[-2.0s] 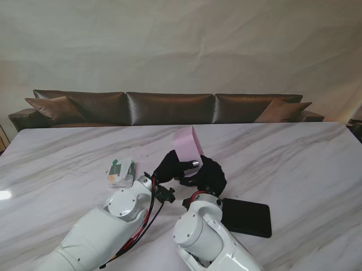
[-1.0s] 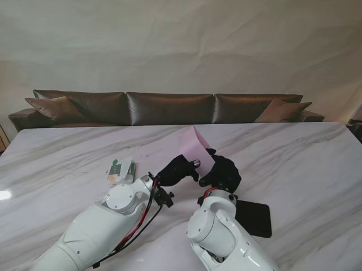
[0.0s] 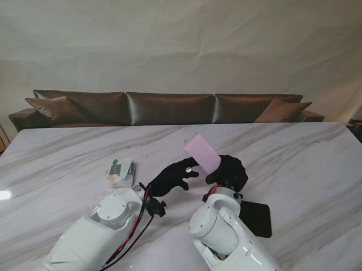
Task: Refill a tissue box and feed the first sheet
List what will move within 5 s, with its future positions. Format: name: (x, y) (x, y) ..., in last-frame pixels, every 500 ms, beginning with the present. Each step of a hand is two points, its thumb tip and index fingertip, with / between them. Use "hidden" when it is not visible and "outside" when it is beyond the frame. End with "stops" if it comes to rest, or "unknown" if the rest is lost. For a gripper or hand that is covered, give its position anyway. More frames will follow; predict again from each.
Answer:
pink tissue box: (205, 155) (203, 156) (201, 158) (200, 164) (200, 167) (200, 169) stops
left robot hand: (190, 170)/(201, 161) (182, 169)/(193, 163) (173, 169)/(185, 165) (166, 168)/(175, 162) (164, 169)/(170, 162) (163, 170)/(170, 163) (163, 170)/(169, 162) (161, 169)/(167, 162) (153, 171)/(154, 162) (136, 170)/(130, 158) (139, 171)/(127, 153)
right robot hand: (207, 180)/(214, 158) (207, 178)/(212, 156) (207, 177)/(210, 155) (209, 180)/(209, 159) (208, 184)/(205, 162) (208, 186)/(203, 166) (206, 186)/(202, 167) (201, 185)/(200, 166) (203, 187)/(205, 163) (212, 198)/(219, 170) (215, 196)/(223, 170)

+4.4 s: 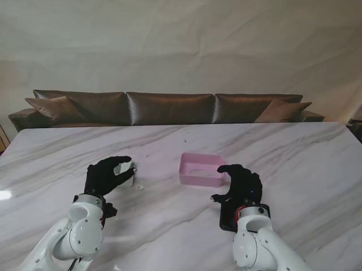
white and green tissue pack: (122, 173) (122, 173) (122, 173) (122, 173) (122, 173) (125, 174) (125, 175) (140, 171) (158, 165) (171, 164) (177, 166)
left robot hand: (135, 170)/(131, 159) (139, 171)/(128, 154) (146, 171)/(134, 153) (146, 171)/(133, 152) (143, 174)/(131, 157) (144, 181)/(138, 163) (136, 184)/(136, 168) (149, 177)/(151, 162) (167, 168)/(170, 154) (178, 167)/(184, 152) (181, 164)/(189, 153)
right robot hand: (212, 198)/(218, 170) (215, 197)/(223, 170) (218, 195)/(226, 170) (221, 195)/(229, 171) (221, 196)/(230, 172) (222, 195)/(231, 173) (222, 193)/(230, 170) (211, 187)/(218, 163) (198, 179)/(203, 153) (187, 175)/(192, 150) (185, 168)/(190, 152)

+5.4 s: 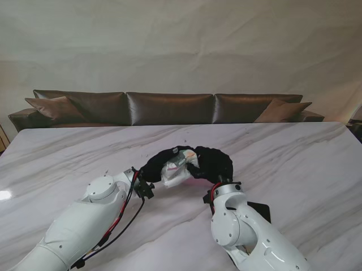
pink tissue box: (201, 170) (201, 170) (201, 170) (201, 170) (201, 170) (201, 170) (201, 170) (201, 170) (202, 170) (200, 169) (196, 163)
white and green tissue pack: (179, 168) (188, 163) (196, 159) (199, 161) (200, 163) (201, 167) (203, 169) (203, 169) (203, 169) (201, 167) (197, 161)
left robot hand: (176, 150)/(192, 150) (173, 154)/(182, 149) (169, 157)/(172, 149) (165, 165)/(167, 156) (163, 168)/(165, 160) (162, 163)/(169, 156) (167, 160)/(178, 156) (176, 160)/(189, 158) (178, 164)/(189, 167) (176, 166)/(187, 171) (178, 168)/(188, 171)
right robot hand: (187, 165)/(192, 152) (195, 162)/(200, 150) (202, 159)/(207, 149) (202, 159)/(209, 149) (202, 159)/(211, 151) (208, 162)/(219, 153) (217, 169)/(228, 161) (220, 174)/(231, 167) (219, 174)/(230, 168) stops

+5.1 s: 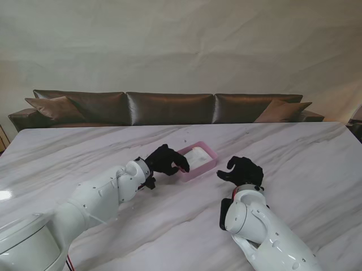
pink tissue box: (195, 161) (190, 160) (189, 161) (187, 162) (186, 163) (184, 160) (182, 151) (177, 151) (177, 154) stops
white and green tissue pack: (196, 160) (191, 158) (190, 159) (188, 160) (186, 161) (184, 159) hidden hidden hidden hidden hidden
left robot hand: (178, 169)/(188, 171) (175, 172)/(182, 168) (174, 178)/(180, 170) (171, 179)/(178, 170) (170, 180)/(176, 170) (170, 179)/(174, 166) (173, 172)/(176, 155) (166, 173)/(169, 154) (162, 175)/(168, 155) stops
right robot hand: (218, 173)/(228, 168) (218, 173)/(229, 168) (218, 173)/(229, 168) (218, 172)/(229, 168) (219, 171)/(230, 167) (219, 171)/(229, 168) (214, 169)/(224, 167) (199, 171)/(209, 169) (187, 178)/(196, 165) (180, 190)/(187, 166) (177, 192)/(183, 166)

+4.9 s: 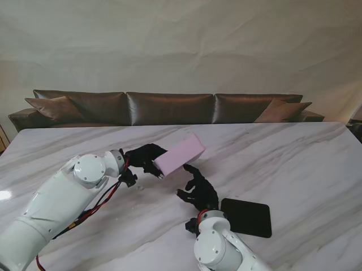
robot's right hand: (184, 189) (183, 188) (184, 189) (183, 188) (182, 189) (186, 190) (183, 193) (183, 191) (185, 190) (182, 197) (179, 195)

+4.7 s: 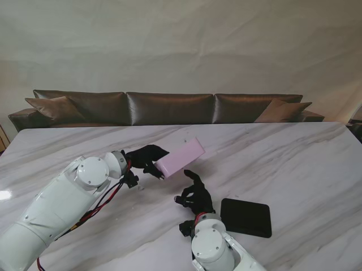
right robot hand: (175, 199)/(185, 172) (173, 196)/(183, 169) (170, 194)/(182, 169) (173, 193)/(178, 173) stops

